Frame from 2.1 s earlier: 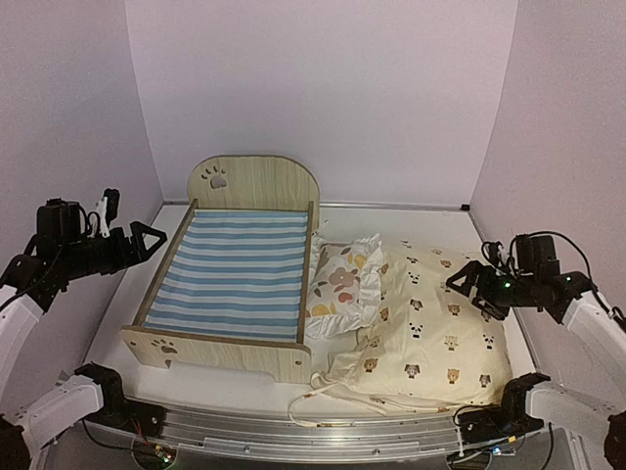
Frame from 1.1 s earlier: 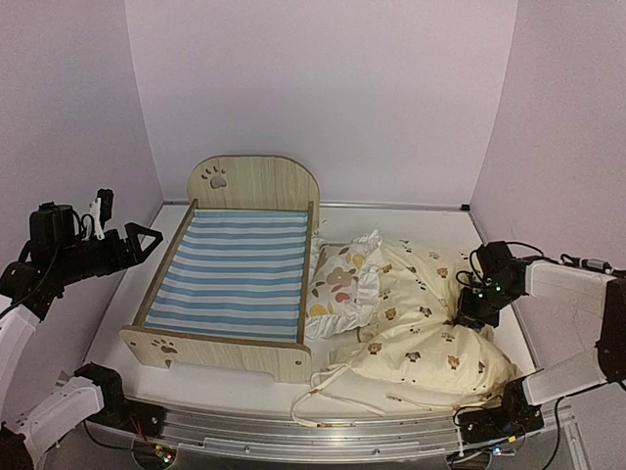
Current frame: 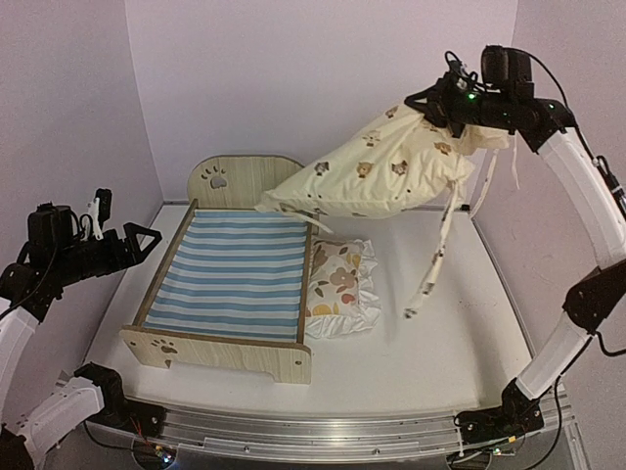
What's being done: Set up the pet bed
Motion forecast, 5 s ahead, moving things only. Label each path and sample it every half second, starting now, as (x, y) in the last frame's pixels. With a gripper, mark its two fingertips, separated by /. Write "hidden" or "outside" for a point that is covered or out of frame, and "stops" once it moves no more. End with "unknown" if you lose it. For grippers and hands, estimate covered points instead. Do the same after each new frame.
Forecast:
cream animal-print cushion: (393, 166) (309, 213) (313, 286) (315, 286) (313, 284) (306, 277) (276, 247) (245, 216) (221, 219) (224, 243) (227, 262)
robot's left gripper: (135, 247)/(160, 236) (154, 237)/(172, 223) (191, 258)/(210, 243) (246, 266)/(271, 258) (276, 268)/(276, 268) (258, 277)/(258, 277) (253, 249)/(253, 249) (197, 127)/(197, 127) (167, 185)/(167, 185) (166, 235)/(166, 235) (158, 258)/(171, 256)
robot's right gripper: (407, 101)/(407, 102) (329, 158)/(329, 159) (378, 286)/(414, 286) (410, 301)/(437, 312) (397, 277)/(405, 304) (372, 264)/(374, 286) (352, 232)/(352, 232) (313, 129)/(314, 129) (280, 200)/(280, 200) (285, 243)/(285, 243) (289, 261)/(297, 265)

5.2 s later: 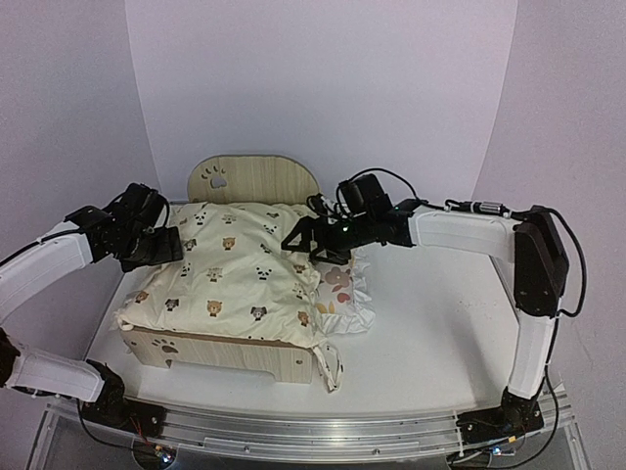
cream animal-print cushion: (229, 271) (230, 271) (234, 269) (245, 266) (293, 267) (310, 269) stops
wooden pet bed: (236, 270) (236, 270) (238, 268) (249, 265) (295, 263) (310, 264) stops
small ruffled floral pillow: (335, 287) (335, 287) (335, 287) (337, 286) (362, 274) (371, 269) stops
robot's left gripper: (142, 258)/(178, 249) (141, 255)/(169, 245) (158, 274)/(180, 265) (173, 278)/(192, 268) (222, 288)/(241, 279) (219, 294)/(252, 283) (190, 256)/(228, 254) (211, 214)/(241, 222) (229, 194)/(253, 207) (224, 175)/(245, 185) (236, 183)/(244, 187)
robot's right gripper: (284, 247)/(311, 257) (310, 266)/(339, 273) (337, 296)/(369, 300) (377, 294)/(411, 296) (399, 288)/(434, 289) (413, 290)/(449, 290) (420, 277)/(456, 286) (420, 292)/(457, 306) (417, 299)/(455, 313) (418, 309)/(455, 320) (405, 324)/(443, 334)

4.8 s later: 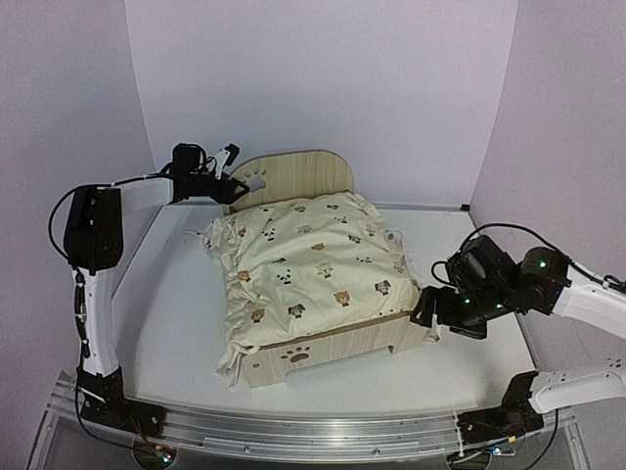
cream animal-print cushion: (313, 268) (322, 264) (333, 259) stops
small ruffled floral pillow: (372, 268) (372, 257) (372, 243) hidden hidden hidden hidden hidden hidden hidden hidden
robot's left gripper: (236, 183)/(248, 190) (240, 192)/(244, 194) (218, 209)/(223, 211) (193, 230)/(198, 230) (195, 242)/(200, 242) (194, 254)/(199, 254) (198, 260)/(203, 259) (195, 263)/(211, 261) (187, 266)/(217, 260) (179, 256)/(202, 251) (175, 259)/(198, 254)
robot's right gripper: (412, 319)/(450, 329) (397, 314)/(435, 323) (418, 290)/(456, 300) (411, 304)/(451, 310) (413, 300)/(454, 300) (402, 307)/(439, 297) (297, 291)/(328, 279) (252, 294)/(286, 284) (246, 322)/(287, 317) (240, 312)/(280, 311) (232, 313)/(271, 314)

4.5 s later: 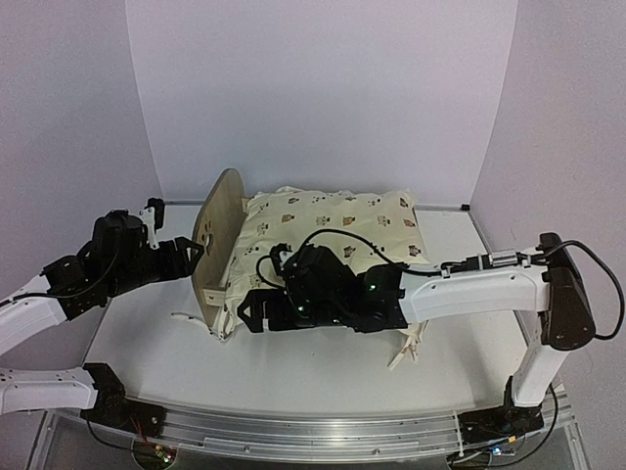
robot's left gripper: (178, 255)/(202, 250) (176, 259)/(198, 254) (178, 265)/(198, 262) (185, 275)/(204, 273) (188, 279)/(206, 277) (188, 283)/(206, 281) (187, 284)/(205, 282) (191, 282)/(208, 280) (208, 279)/(223, 280) (228, 280)/(237, 281) (222, 281)/(233, 282)
robot's right gripper: (240, 312)/(280, 311) (233, 313)/(272, 315) (262, 272)/(304, 259) (235, 267)/(273, 252) (234, 275)/(268, 256) (216, 283)/(247, 257) (230, 288)/(247, 273) (242, 274)/(245, 272) (251, 244)/(252, 243) (260, 247)/(260, 246) (261, 247)/(261, 247)

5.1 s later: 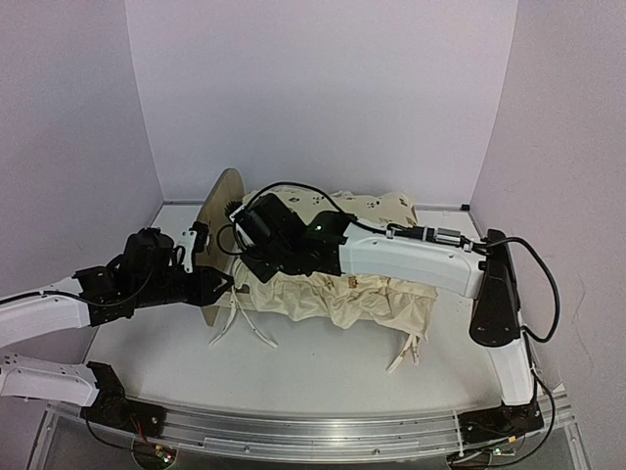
robot's left gripper: (221, 280)/(232, 281) (225, 281)/(237, 282) (231, 281)/(244, 283) (235, 276)/(243, 277) (238, 278)/(240, 278) (231, 255)/(231, 255) (225, 219)/(225, 219) (216, 196)/(216, 196) (189, 177)/(189, 177) (172, 196)/(199, 197) (179, 223)/(199, 225)
robot's right gripper: (261, 248)/(261, 248) (261, 249)/(261, 248) (262, 250)/(262, 250) (263, 250)/(263, 250) (263, 251)/(263, 251) (263, 252)/(263, 252) (258, 246)/(258, 246) (251, 228)/(251, 228) (252, 240)/(253, 240) stops

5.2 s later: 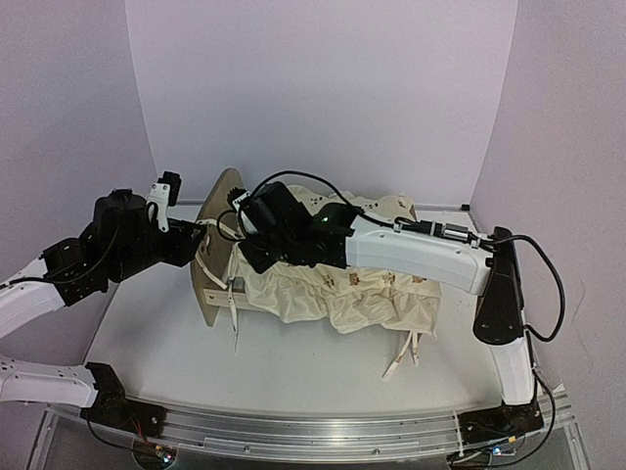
robot's left gripper: (186, 226)/(204, 230) (191, 225)/(206, 228) (207, 213)/(207, 213) (213, 204)/(213, 204) (214, 215)/(215, 215) (213, 238)/(214, 238) (209, 265)/(219, 267) (190, 258)/(212, 258) (190, 261)/(209, 263) (202, 251)/(204, 251) (207, 248)/(210, 248)
robot's right gripper: (255, 240)/(256, 240) (256, 247)/(256, 247) (259, 248)/(259, 248) (260, 246)/(260, 246) (263, 256)/(263, 255) (267, 264)/(267, 264) (264, 258)/(264, 258) (259, 259)/(259, 259) (250, 268)/(262, 260) (249, 278)/(276, 259) (254, 335)/(276, 315)

